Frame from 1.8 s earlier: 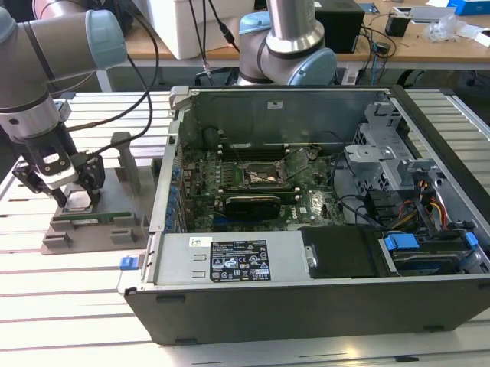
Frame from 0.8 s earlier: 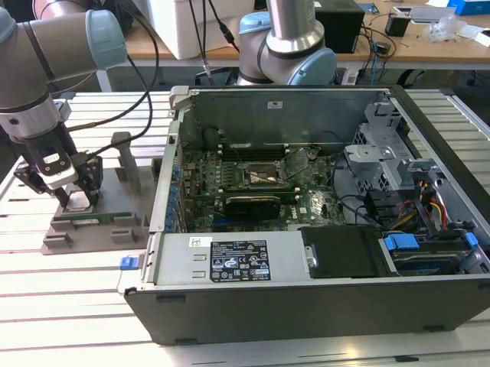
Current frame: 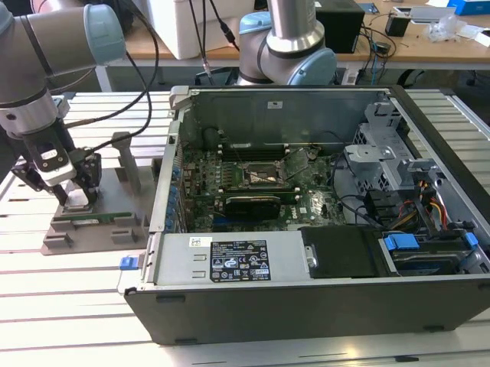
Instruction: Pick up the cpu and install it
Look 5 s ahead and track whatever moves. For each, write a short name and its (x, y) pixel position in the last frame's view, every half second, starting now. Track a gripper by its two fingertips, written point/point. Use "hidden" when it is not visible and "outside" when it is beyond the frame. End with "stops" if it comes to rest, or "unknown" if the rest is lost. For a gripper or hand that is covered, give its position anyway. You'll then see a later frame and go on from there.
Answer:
silver square CPU: (77, 199) (72, 189) (69, 183) (66, 178) (64, 174) (61, 171) (59, 167) (56, 163) (53, 158) (50, 152) (48, 150)
black two-finger gripper: (63, 203)/(93, 200) (57, 193)/(88, 190) (55, 187)/(85, 185) (52, 182)/(83, 180) (49, 178)/(80, 176) (46, 174)/(78, 172) (44, 170)/(77, 167) (42, 166)/(75, 164) (39, 161)/(72, 158) (35, 155)/(69, 152) (33, 152)/(68, 149)

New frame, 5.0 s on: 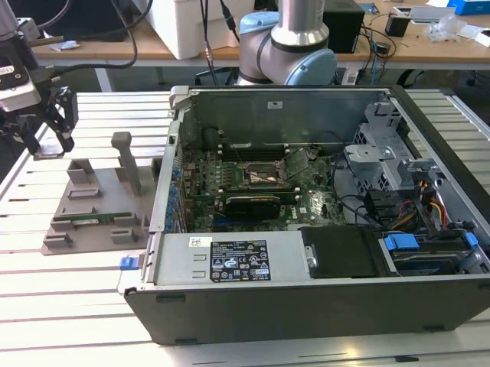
silver square CPU: (48, 150) (47, 146) (46, 143) (44, 141) (44, 139) (43, 138) (42, 136) (41, 134) (38, 129) (35, 124) (32, 120)
black two-finger gripper: (33, 152)/(68, 149) (31, 149)/(67, 146) (30, 146)/(65, 144) (28, 144)/(64, 142) (27, 143)/(63, 140) (27, 142)/(63, 139) (25, 140)/(62, 137) (24, 138)/(60, 135) (21, 132)/(58, 130) (18, 128)/(56, 125) (16, 123)/(54, 121)

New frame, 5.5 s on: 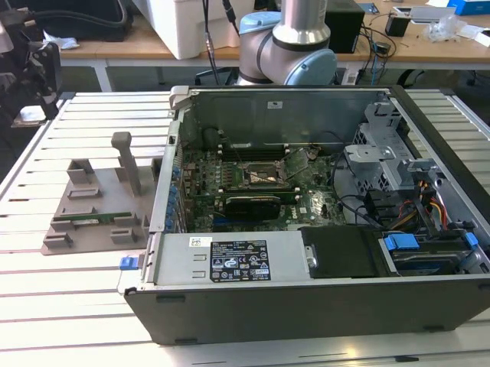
silver square CPU: (30, 115) (28, 111) (25, 103) (27, 100) (32, 99) (41, 99) (50, 99) (58, 99) (66, 99) (74, 99) (83, 99)
black two-finger gripper: (13, 119)/(51, 117) (10, 115)/(49, 112) (7, 107)/(46, 105) (9, 104)/(48, 102) (15, 104)/(54, 102) (24, 104)/(62, 102) (33, 104)/(71, 102) (41, 104)/(79, 102) (49, 104)/(87, 102) (57, 104)/(95, 102) (65, 104)/(103, 102)

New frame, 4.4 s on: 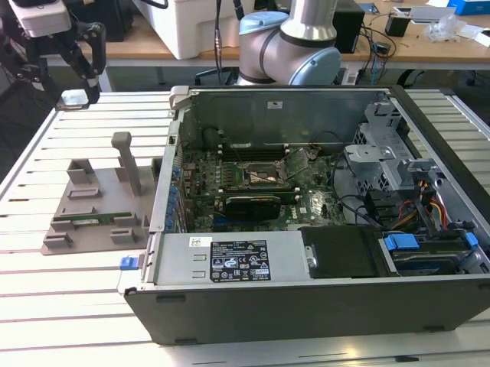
silver square CPU: (73, 99) (81, 99) (93, 99) (100, 99) (112, 99) (125, 99) (133, 99) (142, 99) (152, 99) (159, 99) (169, 99)
black two-finger gripper: (56, 104)/(93, 102) (64, 104)/(101, 102) (75, 104)/(113, 102) (83, 104)/(120, 102) (95, 104)/(131, 102) (108, 104)/(144, 102) (116, 104)/(152, 102) (124, 104)/(161, 102) (134, 104)/(171, 102) (142, 104)/(178, 102) (152, 104)/(188, 102)

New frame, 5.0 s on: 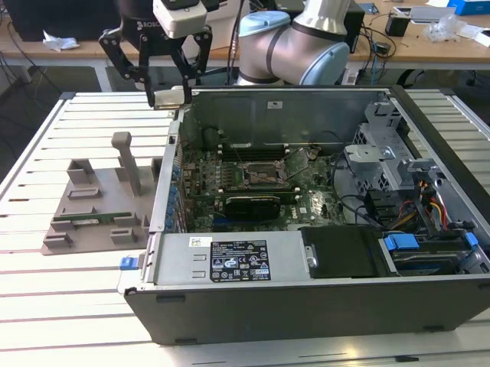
silver square CPU: (169, 99) (178, 99) (187, 100) (193, 102) (200, 104) (207, 107) (214, 108) (220, 110) (225, 112) (231, 113) (236, 115)
black two-finger gripper: (152, 104)/(188, 102) (161, 104)/(197, 102) (169, 106)/(205, 102) (176, 107)/(212, 104) (184, 109)/(218, 106) (191, 111)/(225, 108) (198, 113)/(231, 110) (204, 115)/(237, 112) (210, 116)/(242, 113) (216, 118)/(247, 115) (220, 119)/(252, 116)

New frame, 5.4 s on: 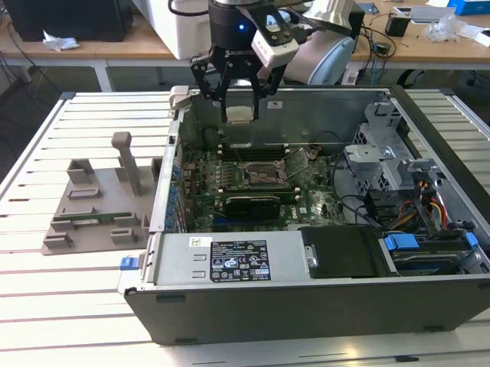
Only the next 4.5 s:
silver square CPU: (240, 116) (243, 118) (247, 119) (251, 120) (256, 122) (261, 123) (265, 125) (268, 126) (272, 128) (275, 130)
black two-finger gripper: (224, 121)/(256, 118) (228, 122)/(259, 119) (232, 124)/(263, 121) (236, 125)/(267, 122) (241, 126)/(271, 123) (246, 127)/(275, 125) (250, 128)/(279, 126) (254, 130)/(283, 128) (257, 132)/(286, 129) (261, 134)/(289, 131)

